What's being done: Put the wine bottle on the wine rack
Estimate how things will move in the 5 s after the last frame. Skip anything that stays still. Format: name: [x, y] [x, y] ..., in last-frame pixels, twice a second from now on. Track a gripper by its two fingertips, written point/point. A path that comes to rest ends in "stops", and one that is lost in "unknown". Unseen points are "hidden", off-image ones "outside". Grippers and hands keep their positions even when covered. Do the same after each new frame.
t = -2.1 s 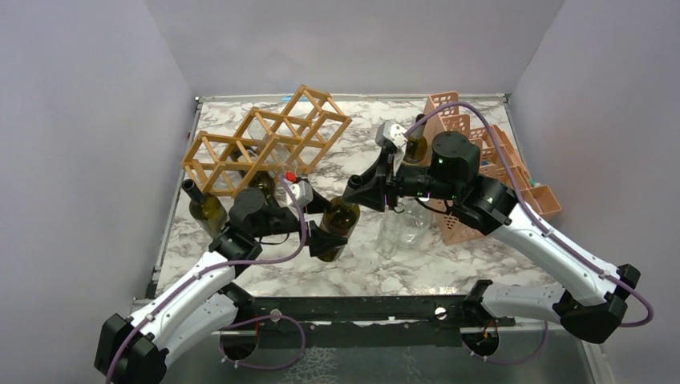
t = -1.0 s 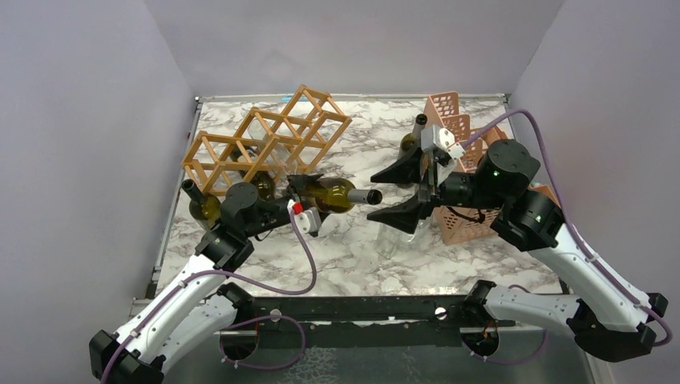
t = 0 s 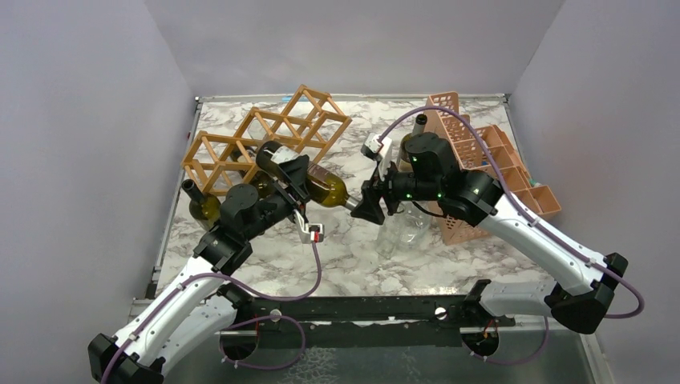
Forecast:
green wine bottle: [304, 176] [304, 176] [304, 177] [305, 178] [313, 173] [322, 167] [326, 171] [330, 171] [327, 173] [322, 175] [319, 173]
robot's left gripper: [310, 158]/[308, 177] [311, 160]/[308, 179] [312, 161]/[309, 181] [312, 159]/[309, 183] [302, 156]/[307, 183] [270, 136]/[303, 164] [257, 130]/[296, 138] [259, 135]/[296, 142] stops
robot's right gripper: [352, 213]/[361, 194] [343, 217]/[352, 202] [339, 216]/[344, 209] [339, 215]/[344, 208] [350, 208]/[356, 202] [353, 206]/[359, 200] [350, 209]/[358, 204] [357, 207]/[364, 202] [352, 205]/[360, 199] [347, 206]/[354, 201] [336, 200]/[344, 196]

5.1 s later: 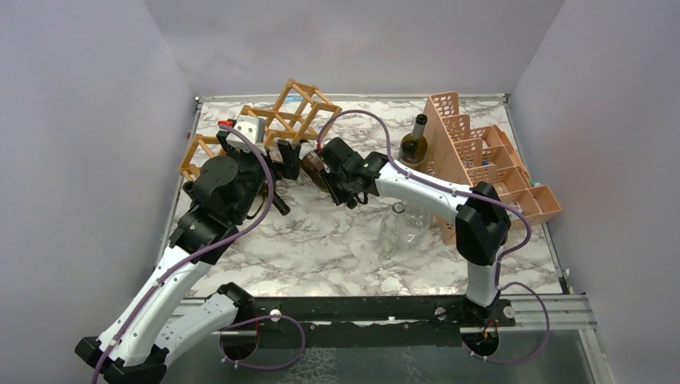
green wine bottle: [319, 173] [317, 170] [311, 165] [304, 158] [299, 153] [294, 147] stops
robot's left gripper: [260, 136]/[298, 143] [263, 131]/[300, 139] [265, 127]/[303, 134] [266, 127]/[304, 135] [267, 128]/[305, 135] [266, 127]/[304, 135] [264, 130]/[302, 138] [275, 143]/[310, 158] [304, 166]/[330, 185] [310, 172]/[335, 190] [332, 190]/[350, 210]
robot's right gripper: [335, 199]/[343, 194] [332, 196]/[339, 191] [321, 189]/[328, 184] [315, 182]/[322, 177] [311, 176]/[317, 171] [301, 166]/[313, 158] [300, 154]/[317, 141] [345, 167]/[365, 155] [383, 202]/[402, 188] [388, 215]/[395, 207] [385, 215]/[392, 208]

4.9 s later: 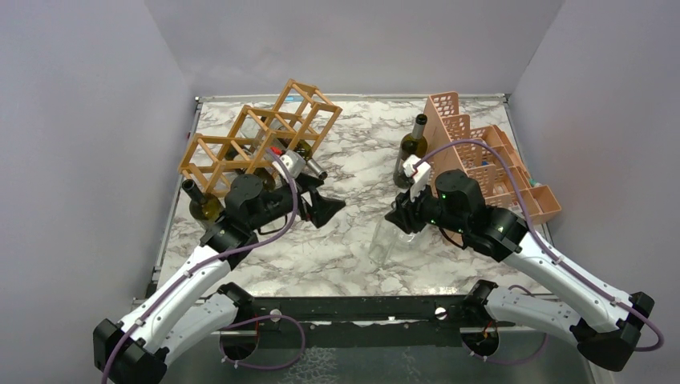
slim clear glass bottle: [385, 237] [374, 227] [368, 225] [362, 218] [355, 196] [346, 181] [339, 179] [336, 179] [340, 174] [346, 161] [342, 158]
robot's left gripper: [325, 182]/[345, 202] [356, 219]/[365, 245] [361, 212]/[369, 243] [364, 209]/[369, 234] [347, 181]/[356, 204] [342, 167]/[346, 187] [340, 170]/[339, 187] [340, 170]/[338, 187] [337, 165]/[336, 189] [315, 149]/[330, 179] [261, 117]/[305, 134]
robot's right gripper: [387, 214]/[393, 207] [376, 208]/[382, 200] [374, 210]/[378, 200] [377, 209]/[379, 198] [382, 209]/[392, 181] [374, 195]/[389, 173] [353, 207]/[369, 196] [345, 206]/[358, 199] [346, 203]/[358, 195] [357, 185]/[373, 177] [347, 180]/[363, 173]

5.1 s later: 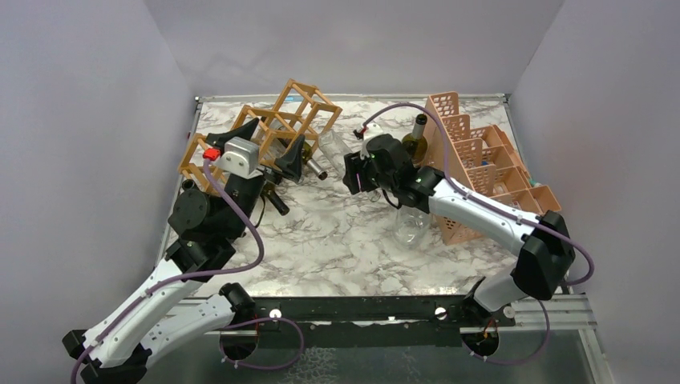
slim clear glass bottle: [341, 157] [335, 146] [327, 132] [315, 120] [306, 114] [302, 111] [303, 112] stops
robot's left gripper: [261, 118]/[304, 134] [266, 127]/[307, 140] [259, 120]/[302, 130] [269, 120]/[311, 132] [269, 122]/[310, 134] [266, 122]/[307, 134] [266, 123]/[307, 135] [260, 125]/[302, 137] [264, 139]/[303, 152] [289, 164]/[322, 181] [297, 168]/[328, 185]
robot's right gripper: [345, 179]/[362, 172] [337, 169]/[354, 161] [335, 155]/[349, 147] [316, 139]/[329, 132] [308, 134]/[320, 128] [306, 132]/[318, 126] [302, 133]/[320, 124] [310, 125]/[329, 114] [350, 142]/[371, 129] [403, 177]/[429, 166] [408, 198]/[426, 192]

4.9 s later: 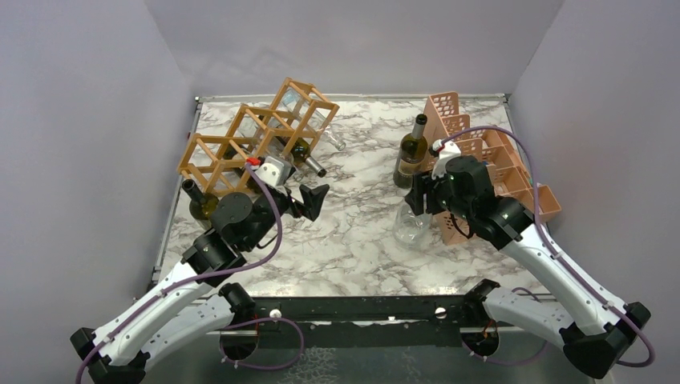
wide clear bottle with label: [412, 221] [412, 221] [385, 215] [351, 202] [351, 202] [355, 208] [355, 212] [350, 212] [347, 208] stops
robot's left gripper: [296, 168]/[328, 185] [301, 175]/[332, 191] [311, 178]/[340, 195] [302, 178]/[333, 189] [313, 188]/[342, 198] [318, 188]/[346, 195] [322, 189]/[349, 196] [324, 191]/[350, 196] [328, 191]/[351, 197] [328, 189]/[349, 195] [326, 188]/[346, 193]
robot's right gripper: [407, 197]/[427, 191] [412, 200]/[423, 197] [390, 191]/[399, 187] [356, 172]/[364, 169] [374, 194]/[382, 191] [381, 223]/[388, 220] [375, 246]/[383, 243] [374, 254]/[381, 251] [367, 247]/[376, 242] [363, 242]/[371, 237] [362, 240]/[369, 236]

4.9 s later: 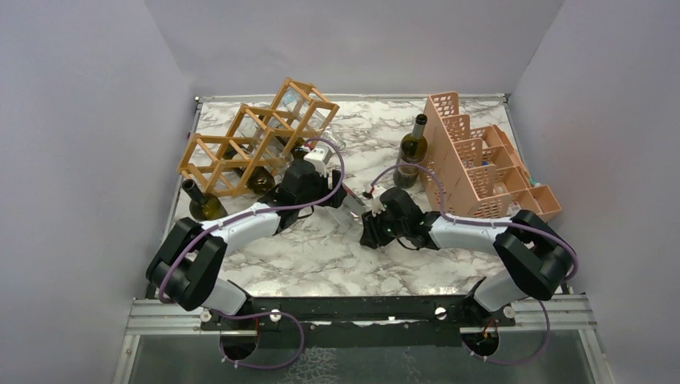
wide clear bottle with label: [343, 204] [352, 209] [355, 208] [344, 189] [294, 153] [245, 127] [229, 129] stops
robot's left gripper: [327, 188]/[346, 193] [317, 183]/[343, 190] [300, 164]/[330, 171] [265, 132]/[302, 139] [219, 120]/[263, 131] [196, 127]/[242, 136] [187, 131]/[233, 138] [185, 135]/[232, 141] [185, 135]/[232, 141] [185, 135]/[232, 142] [149, 131]/[199, 137]
robot's right gripper: [362, 240]/[369, 236] [368, 245]/[375, 240] [370, 242]/[376, 237] [361, 229]/[367, 223] [309, 190]/[314, 183] [258, 166]/[264, 160] [249, 170]/[256, 165] [248, 169]/[257, 162] [241, 162]/[256, 152] [238, 153]/[259, 137] [209, 197]/[224, 172]

